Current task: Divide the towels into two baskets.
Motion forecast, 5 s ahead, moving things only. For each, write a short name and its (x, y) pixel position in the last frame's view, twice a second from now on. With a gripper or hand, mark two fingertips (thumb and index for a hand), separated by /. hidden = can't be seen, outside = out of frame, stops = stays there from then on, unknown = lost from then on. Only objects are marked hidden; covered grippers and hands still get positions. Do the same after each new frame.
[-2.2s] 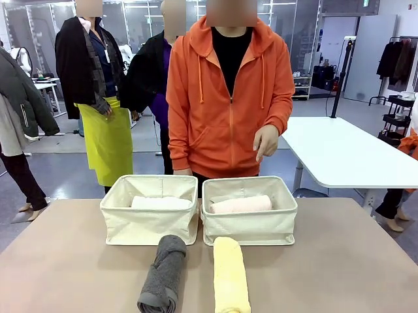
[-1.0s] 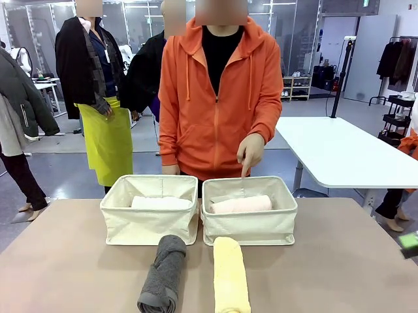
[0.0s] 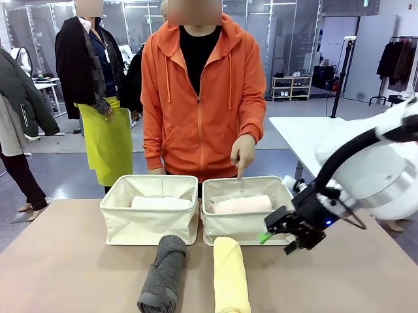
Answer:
yellow rolled towel: (231, 277) (231, 277) (231, 277) (231, 277) (231, 276) (231, 275) (231, 275) (246, 246) (250, 233) (253, 215) (249, 201)
robot's right gripper: (285, 253)/(261, 240) (263, 273)/(235, 262) (253, 276)/(225, 265) (244, 275)/(216, 265) (237, 281)/(212, 273) (229, 281)/(217, 278) (231, 275)/(218, 275) (244, 243)/(235, 251) (249, 229)/(241, 238) (253, 207)/(247, 217) (249, 175)/(249, 185)

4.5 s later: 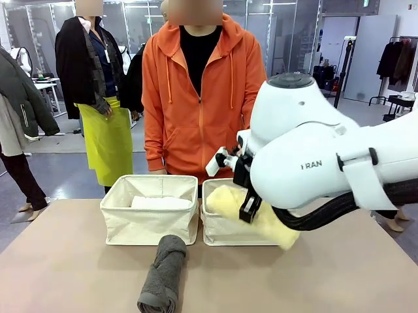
yellow rolled towel: (253, 215) (249, 201) (247, 191) (249, 200) hidden hidden hidden hidden hidden hidden hidden
robot's right gripper: (253, 207)/(247, 217) (249, 175)/(249, 185) (242, 188)/(244, 197) (245, 193)/(247, 208) (244, 193)/(247, 212) (244, 186)/(247, 208) (243, 190)/(246, 211) (243, 190)/(246, 211) (260, 174)/(257, 193) (322, 189)/(313, 192) (394, 216)/(391, 205)

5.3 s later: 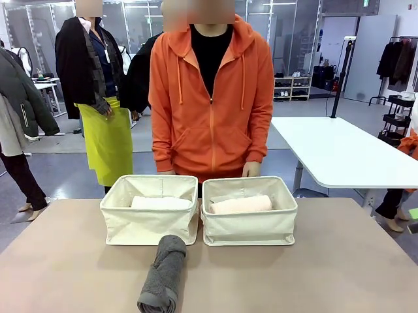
hand on the left: (175, 185)/(170, 194) (190, 183)/(185, 192) (189, 183)/(184, 192) (182, 182)/(177, 191) (172, 182)/(167, 191) (163, 183)/(157, 192) stops
hand on the right: (243, 177)/(249, 186) (253, 151)/(256, 164) (251, 162)/(255, 179) (251, 160)/(257, 178) (249, 160)/(254, 178) (246, 160)/(252, 178) stops
robot's left gripper: outside outside outside outside outside (63, 222)/(55, 233) (113, 231)/(98, 243) (148, 248)/(128, 259) (165, 266)/(142, 273) (176, 275)/(151, 282) (177, 283)/(161, 286)
robot's right gripper: (411, 231)/(412, 216) (413, 240)/(416, 224) stops

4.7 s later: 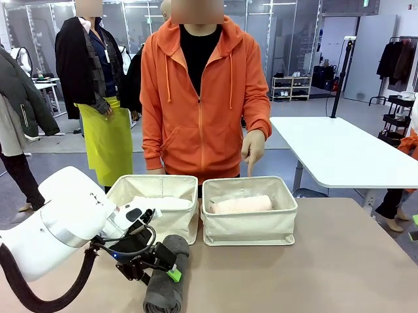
dark gray rolled towel: (167, 276) (170, 275) (174, 272) (173, 257) (172, 254) (181, 247) (211, 211) (227, 200) (243, 190) (249, 188) (248, 193)
robot's left gripper: (178, 279)/(156, 285) (175, 284)/(164, 286) (179, 278)/(170, 279) (171, 266)/(165, 260) (170, 264)/(165, 258) (173, 263)/(170, 254) (203, 211)/(203, 203) (220, 182)/(223, 173) (235, 186)/(237, 177) (239, 192)/(240, 183) (238, 198)/(240, 178)

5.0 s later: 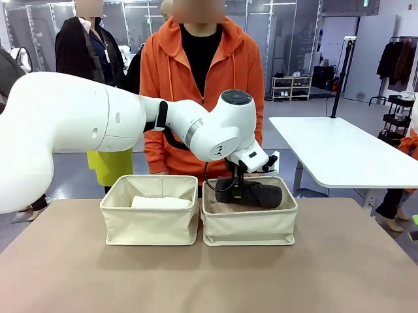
robot's left gripper: (238, 198)/(240, 178) (238, 196)/(241, 175) (238, 197)/(241, 176) (238, 197)/(241, 176) (250, 196)/(249, 177) (241, 176)/(233, 166) (173, 167)/(166, 167) (91, 171)/(82, 180) (32, 157)/(21, 174) outside outside

